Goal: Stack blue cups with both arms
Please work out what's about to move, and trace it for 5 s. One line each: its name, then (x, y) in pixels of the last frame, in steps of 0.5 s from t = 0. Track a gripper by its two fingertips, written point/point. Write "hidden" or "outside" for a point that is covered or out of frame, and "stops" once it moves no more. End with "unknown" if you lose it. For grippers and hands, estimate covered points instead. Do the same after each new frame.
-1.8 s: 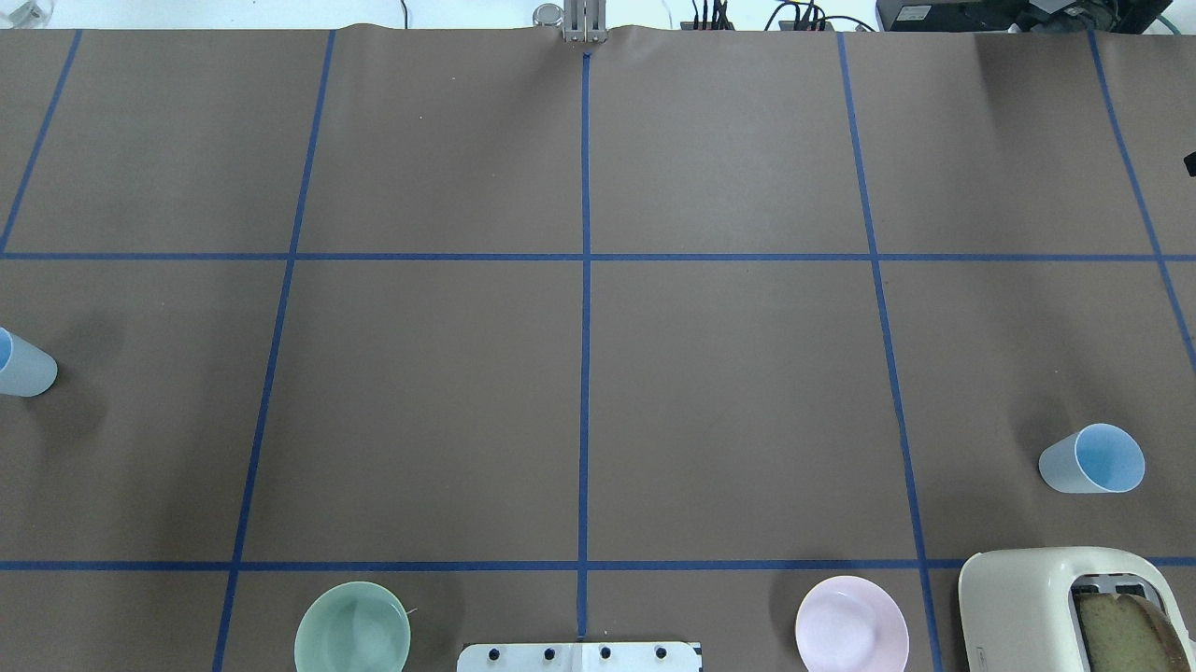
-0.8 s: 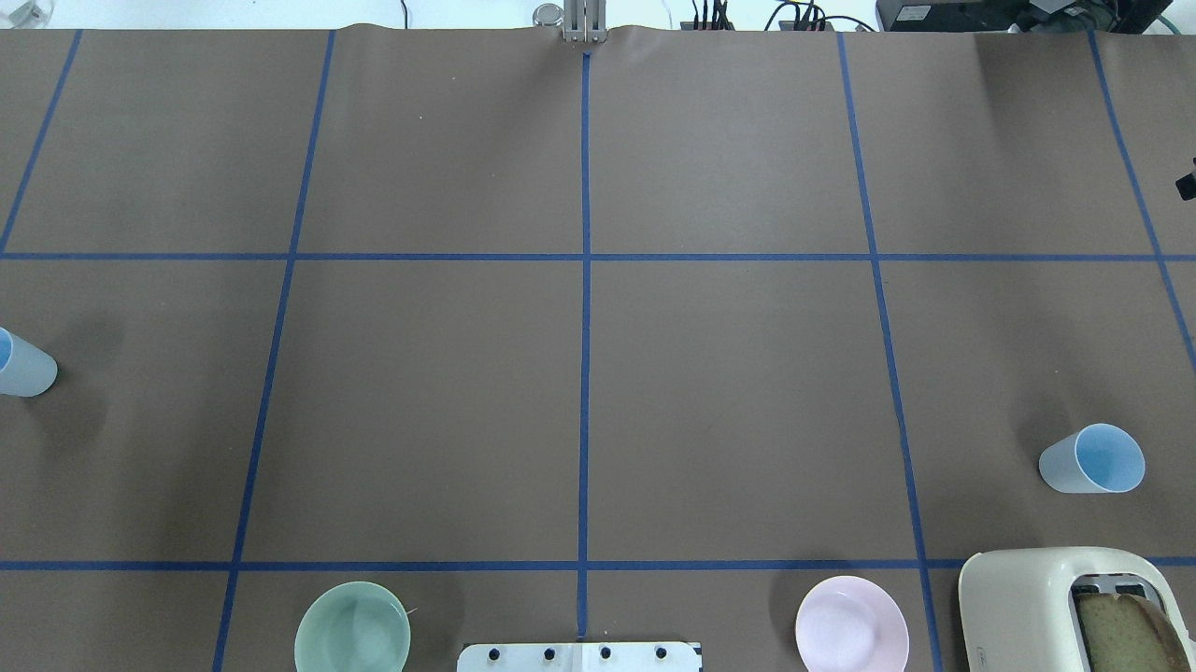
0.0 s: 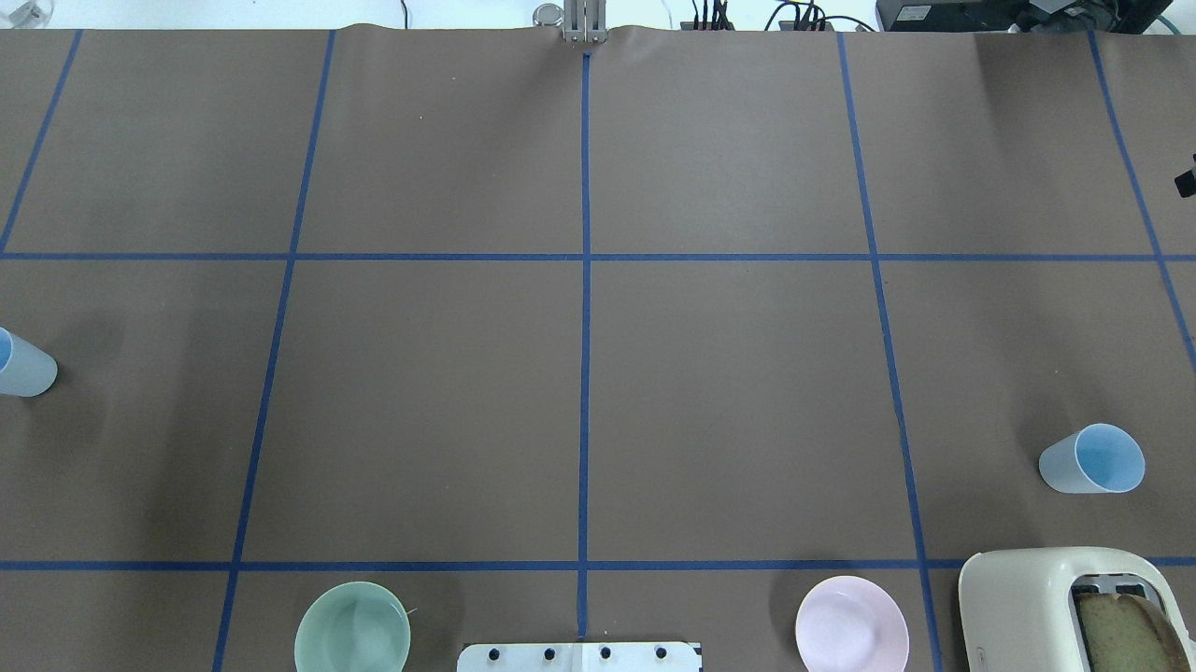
light blue cup: (19, 362) (19, 362) (19, 362) (19, 362) (19, 362) (19, 362) (18, 362) (17, 361) (24, 356) (79, 321) (133, 286)
robot's left gripper: outside outside outside outside outside outside outside outside outside outside (55, 293)/(57, 293)

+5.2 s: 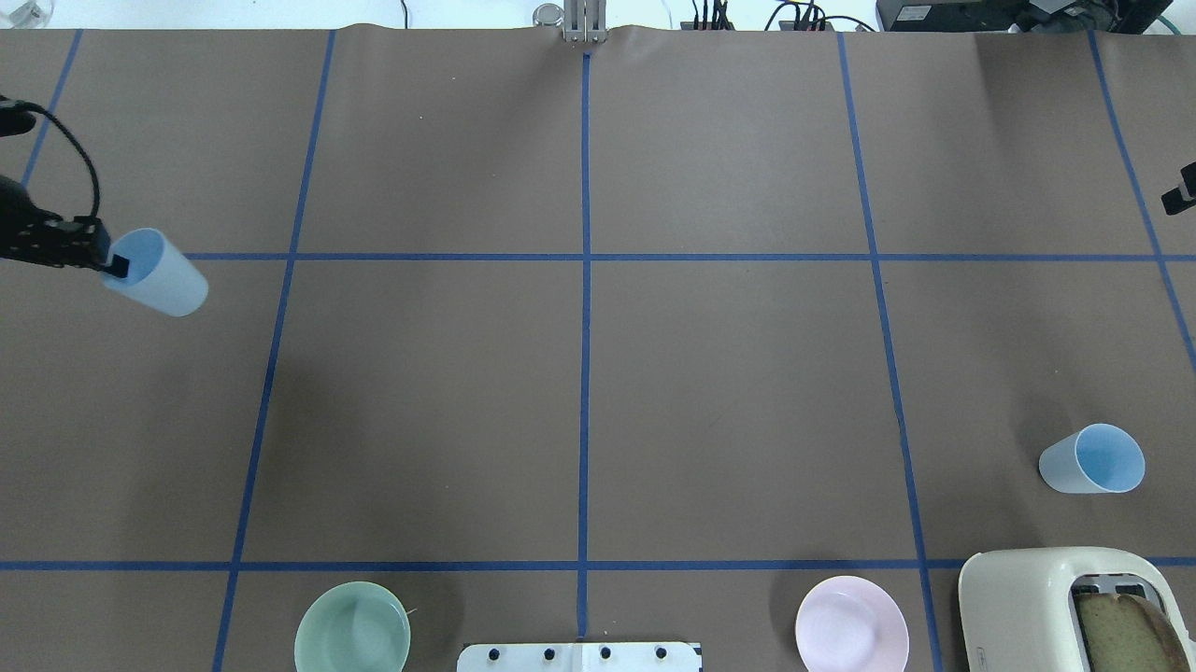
light blue cup: (155, 273) (284, 288) (414, 303) (543, 318) (568, 324) stops
robot's left gripper: (125, 274)/(127, 273) (338, 264)/(340, 263) (458, 300)/(460, 299) (521, 326)/(523, 325) (540, 332)/(542, 332) stops
robot's right gripper: (1171, 208)/outside (1142, 261)/outside (1115, 316)/(1185, 312) (1101, 355)/(1170, 350) (1101, 389)/(1169, 379) (1085, 417)/(1151, 404) (1099, 440)/(1163, 424) (1106, 443)/(1171, 427) (1105, 443)/(1165, 428) (1101, 450)/(1153, 436) (1111, 447)/(1122, 444)

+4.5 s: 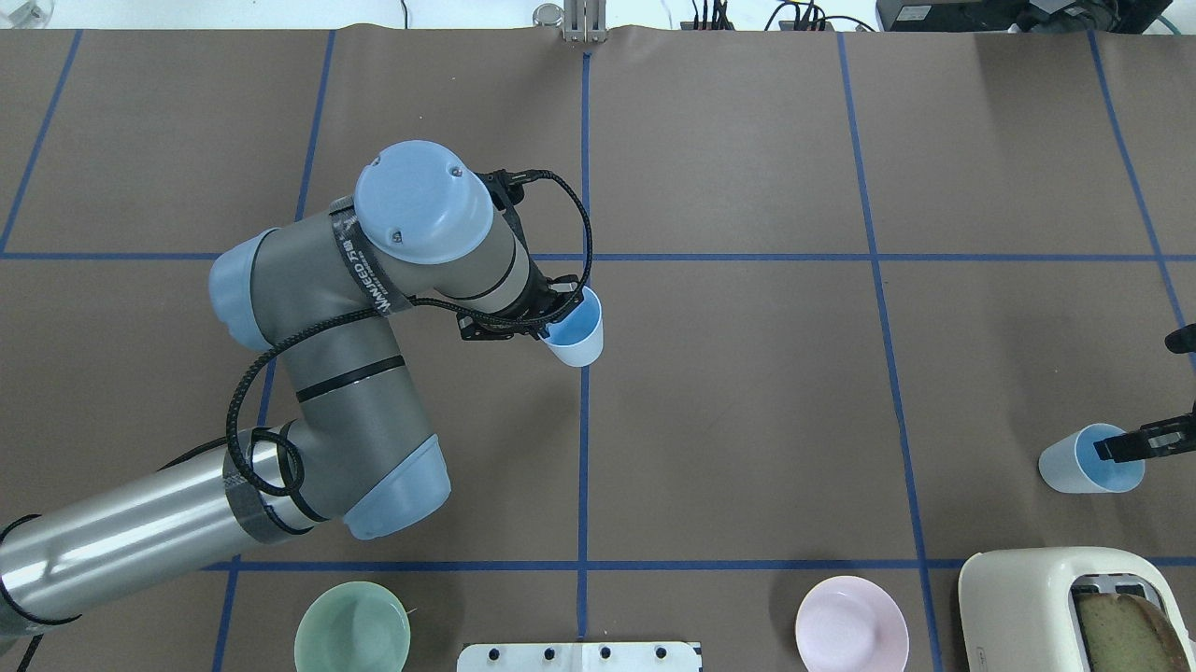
light blue cup: (572, 327) (570, 325) (567, 325) (578, 346) (582, 360) (584, 370) stops
light blue cup: (1091, 459) (1088, 454) (1070, 439) (1040, 380) (1018, 321) (1004, 298) (998, 286) (997, 276) (975, 240) (889, 205) (776, 212)
robot's left gripper: (542, 331)/(545, 331) (541, 330)/(543, 329) (539, 330)/(541, 329) (548, 349)/(551, 348) (554, 366)/(556, 366) (554, 379)/(556, 378) (554, 383)/(561, 381) (534, 387)/(582, 376) (504, 371)/(579, 359) (392, 294)/(469, 286) (240, 244)/(315, 244)
robot's right gripper: (1101, 450)/(1153, 436) (1111, 447)/(1122, 444) (1103, 435)/(1105, 434) (1066, 376)/(1068, 375) (1046, 313)/(1048, 313) (1029, 290)/(1032, 289) (1026, 288)/(1029, 288) (1027, 281)/(1029, 281) (1007, 235)/(1010, 235) (919, 193)/(922, 193) (797, 210)/(800, 210)

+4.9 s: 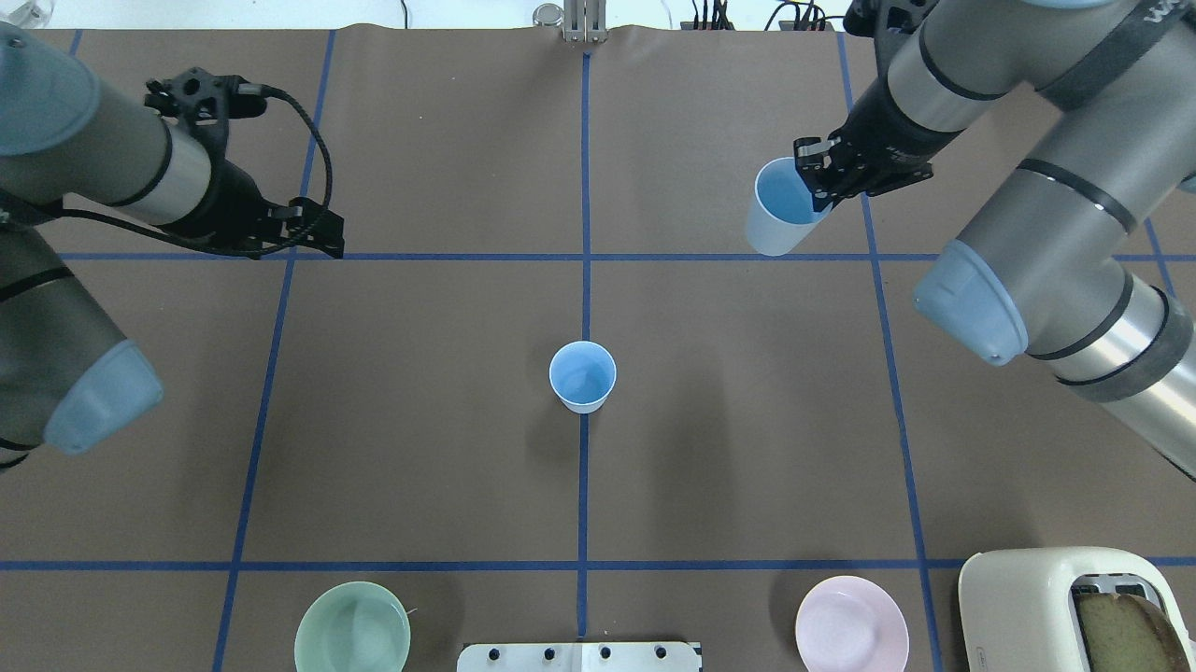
light blue cup: (789, 205) (710, 249) (649, 288) (628, 318) (609, 350) (598, 360) (589, 365) (586, 362) stops
robot's left gripper: (263, 251)/(338, 250) (113, 206)/(186, 208) outside/(63, 177) outside outside outside stops
robot's right gripper: (815, 205)/(817, 205) (724, 244)/(727, 245) (676, 290)/(679, 290) (660, 316)/(663, 316) (640, 348)/(643, 349) (626, 363)/(629, 363) (620, 363)/(623, 363) (617, 363)/(620, 363) (612, 360)/(615, 360) stops

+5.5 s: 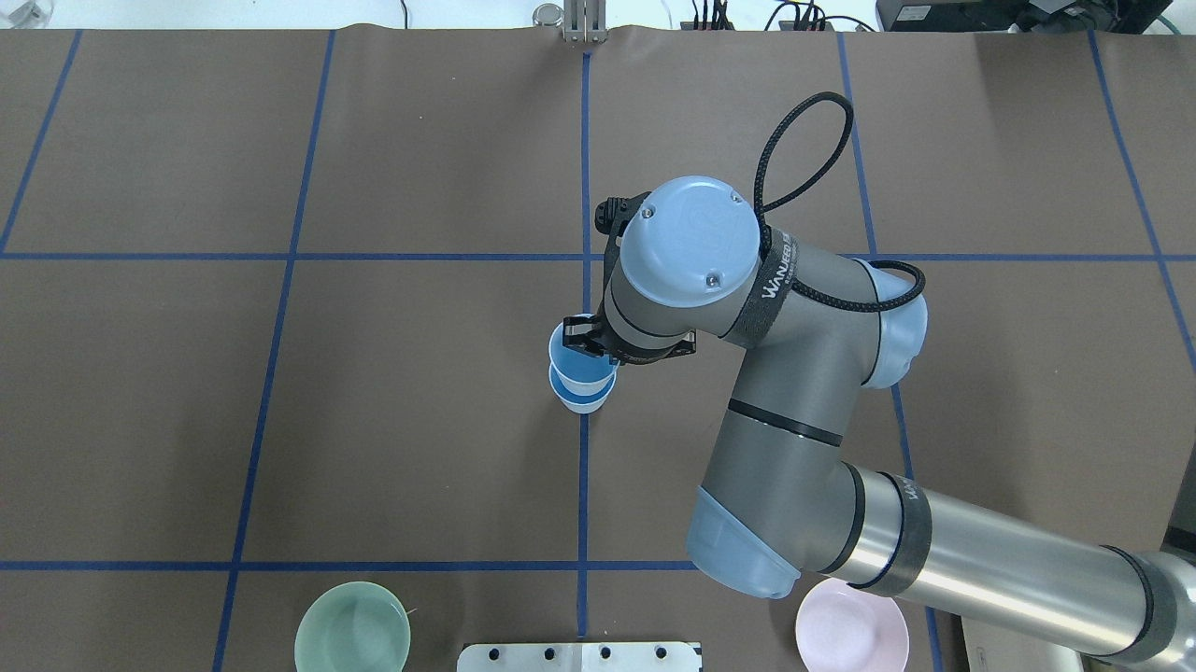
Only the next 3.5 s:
robot's right gripper: (615, 355)/(618, 355) (612, 354)/(617, 354) (589, 346)/(646, 347) (668, 260)/(745, 258) (894, 149)/(969, 145) (1096, 157)/(1170, 145) outside outside

